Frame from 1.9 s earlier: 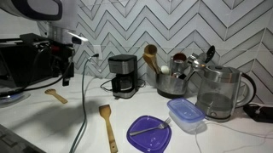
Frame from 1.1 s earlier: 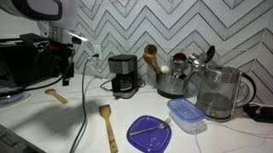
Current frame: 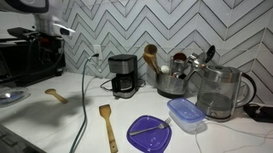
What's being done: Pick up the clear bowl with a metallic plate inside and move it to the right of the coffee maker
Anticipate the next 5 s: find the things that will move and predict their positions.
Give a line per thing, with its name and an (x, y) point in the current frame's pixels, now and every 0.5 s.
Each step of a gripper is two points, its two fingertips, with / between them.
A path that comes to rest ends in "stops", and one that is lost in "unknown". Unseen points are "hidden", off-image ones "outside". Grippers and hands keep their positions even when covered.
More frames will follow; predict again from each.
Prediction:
gripper: (59, 77)/(48, 72) (34, 66)/(21, 63) (20, 68)/(7, 65) (18, 72)/(4, 69) (19, 72)/(4, 69) (16, 80)/(1, 77) (18, 87)/(5, 85) (25, 91)/(14, 89) (27, 96)/(17, 94) (27, 97)/(20, 96) (26, 98)/(21, 97)

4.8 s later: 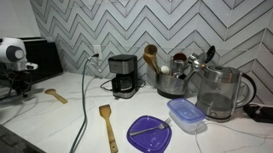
clear bowl with metallic plate inside: (11, 96) (11, 96) (11, 96) (10, 95) (12, 92) (15, 90) (19, 90) (24, 89) (38, 90) (44, 91) (48, 90)
gripper: (26, 97)/(21, 96) (25, 99)/(21, 98) (24, 100)/(21, 100) (23, 99)/(23, 98) (27, 97)/(26, 97) (29, 95)/(29, 95) (27, 95)/(26, 95) (27, 100)/(27, 100) (38, 103)/(38, 102) (41, 105)/(42, 104) (42, 105)/(43, 104)

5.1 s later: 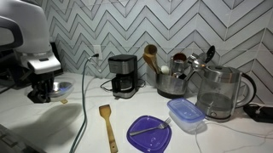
clear bowl with metallic plate inside: (49, 90) (86, 88) (113, 88) (132, 90) (141, 93) (142, 97) (142, 101) stops
gripper: (47, 104)/(47, 103) (79, 103)/(80, 102) (102, 103)/(103, 102) (120, 105)/(120, 104) (132, 108)/(132, 107) (133, 108)/(134, 107) (131, 112)/(132, 111) (129, 109)/(135, 103) (119, 104)/(129, 91) (99, 98)/(105, 83) (85, 98)/(88, 81)

